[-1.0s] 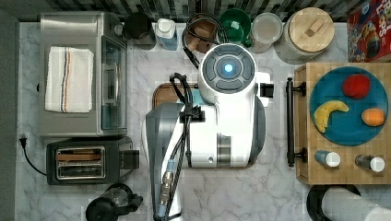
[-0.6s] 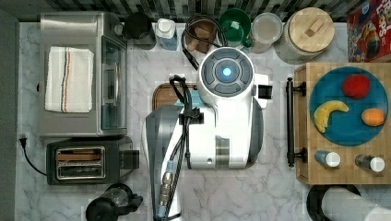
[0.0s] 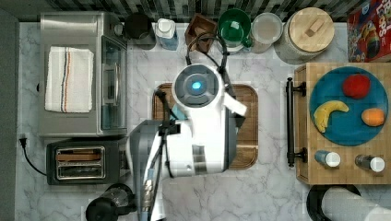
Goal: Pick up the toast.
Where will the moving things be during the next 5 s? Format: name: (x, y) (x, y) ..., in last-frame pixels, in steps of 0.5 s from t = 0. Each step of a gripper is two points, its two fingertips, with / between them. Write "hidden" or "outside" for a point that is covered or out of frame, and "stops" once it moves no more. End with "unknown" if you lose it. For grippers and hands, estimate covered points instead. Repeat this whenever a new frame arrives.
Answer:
gripper: (207, 116)/(205, 111) (166, 129)/(165, 123) (116, 147)/(112, 129) (87, 169)/(81, 136) (76, 171)/(76, 139) (71, 164)/(76, 133) (69, 169)/(76, 137) (58, 168)/(65, 137) (62, 169)/(70, 138) (72, 171)/(76, 156) (78, 160)/(79, 153)

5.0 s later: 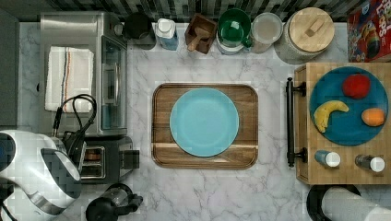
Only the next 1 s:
gripper: (78, 160)/(79, 153) (75, 157)/(76, 152) (74, 153)/(74, 146)

